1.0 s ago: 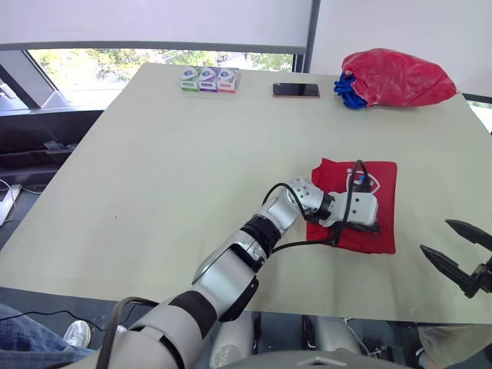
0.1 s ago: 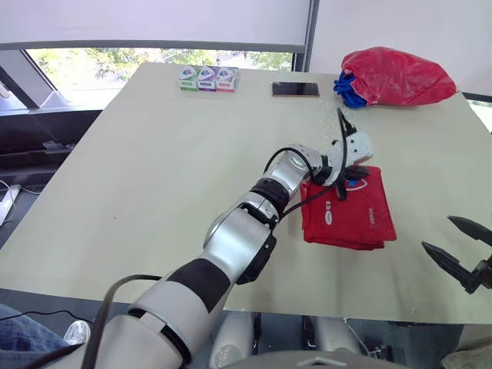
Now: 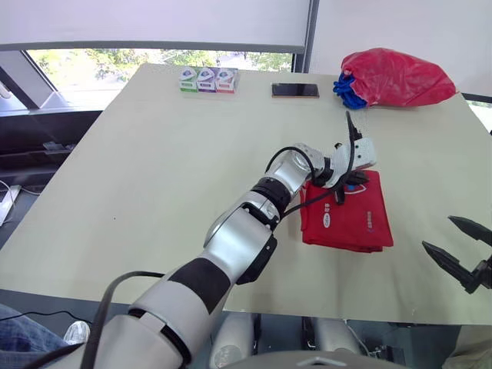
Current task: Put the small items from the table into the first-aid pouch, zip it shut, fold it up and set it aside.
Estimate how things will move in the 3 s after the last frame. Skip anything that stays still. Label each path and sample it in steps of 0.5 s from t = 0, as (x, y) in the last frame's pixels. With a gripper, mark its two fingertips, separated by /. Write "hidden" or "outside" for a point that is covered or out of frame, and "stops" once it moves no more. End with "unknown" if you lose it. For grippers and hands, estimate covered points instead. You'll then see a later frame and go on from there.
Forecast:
red first-aid pouch: (345, 210) (345, 208) (344, 206) (344, 203) (375, 177) (412, 145) (405, 143)
left gripper: (369, 180)/(341, 204) (320, 163)/(305, 193) (271, 145)/(269, 181) (262, 151)/(261, 190) (260, 138)/(262, 179) (254, 124)/(262, 162) (238, 144)/(250, 176)
right gripper: (422, 241)/(448, 217) (401, 233)/(423, 215) (380, 224)/(397, 213) (365, 223)/(376, 221) (380, 193)/(390, 193) (402, 161)/(426, 158) (387, 177)/(436, 175)

